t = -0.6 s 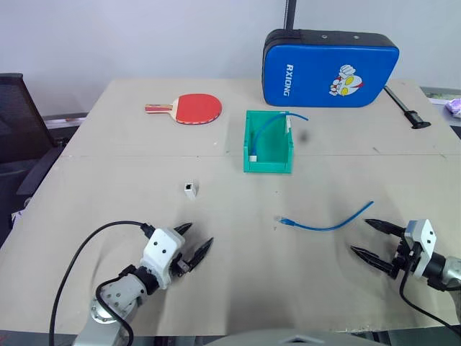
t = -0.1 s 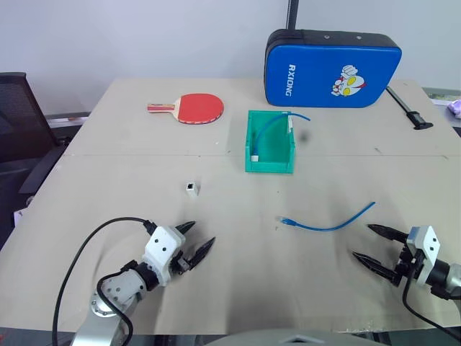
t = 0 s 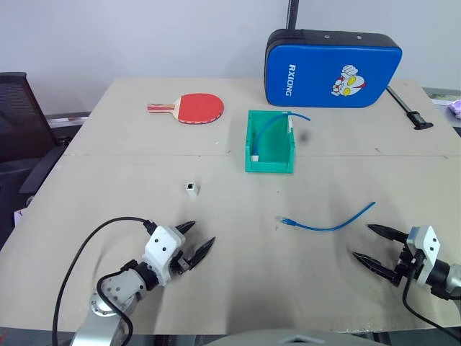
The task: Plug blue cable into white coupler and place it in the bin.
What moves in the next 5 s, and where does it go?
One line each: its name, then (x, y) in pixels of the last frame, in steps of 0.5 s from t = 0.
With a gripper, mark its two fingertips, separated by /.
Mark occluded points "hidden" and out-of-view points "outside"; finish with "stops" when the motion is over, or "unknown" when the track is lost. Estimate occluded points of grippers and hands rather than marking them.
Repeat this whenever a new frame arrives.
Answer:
blue network cable: (329, 228) (329, 228) (329, 228) (315, 212) (303, 199) (301, 197) (300, 195) (305, 181) (316, 168) (330, 153) (329, 148)
left gripper: (196, 221)/(215, 236) (210, 220)/(223, 243) (222, 223)/(229, 254) (220, 219)/(227, 249) (221, 215)/(229, 243) (237, 207)/(243, 226) (253, 199)/(257, 210) (273, 186)/(275, 193) (286, 182)/(287, 187) (285, 179)/(287, 183) (243, 180)/(250, 184)
right gripper: (352, 252)/(367, 225) (317, 246)/(328, 216) (287, 236)/(293, 207) (273, 220)/(276, 199) (265, 209)/(267, 194) (285, 220)/(293, 200) (304, 231)/(319, 206) (308, 227)/(325, 203) (298, 195)/(306, 183) (291, 174)/(294, 170) (290, 169)/(293, 166)

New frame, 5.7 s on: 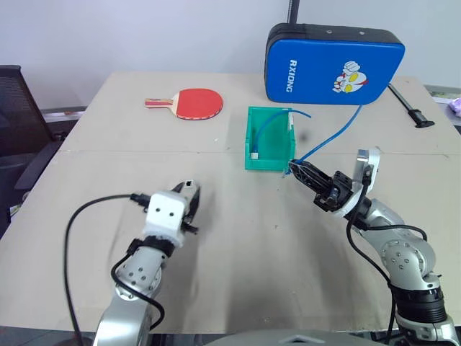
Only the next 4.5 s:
blue network cable: (327, 141) (316, 130) (303, 119) (290, 108) (292, 97) (291, 100) (273, 92) (281, 88) (286, 81) (281, 93)
white coupler: (190, 189) (203, 181) (219, 171) (236, 161) (246, 159) (244, 159) (246, 159) (249, 154) (258, 139) (262, 140)
left gripper: (184, 182)/(200, 186) (190, 179)/(205, 182) (212, 168)/(224, 171) (234, 156)/(243, 160) (244, 153)/(254, 159) (242, 154)/(251, 161) (243, 154)/(253, 161) (243, 147)/(261, 162) (231, 134)/(256, 151) (220, 131)/(248, 146)
right gripper: (288, 164)/(292, 159) (276, 160)/(280, 156) (263, 157)/(268, 152) (250, 154)/(256, 149) (243, 147)/(250, 143) (243, 151)/(250, 147) (242, 149)/(248, 144) (245, 143)/(251, 138) (256, 126)/(262, 122) (271, 113)/(287, 108)

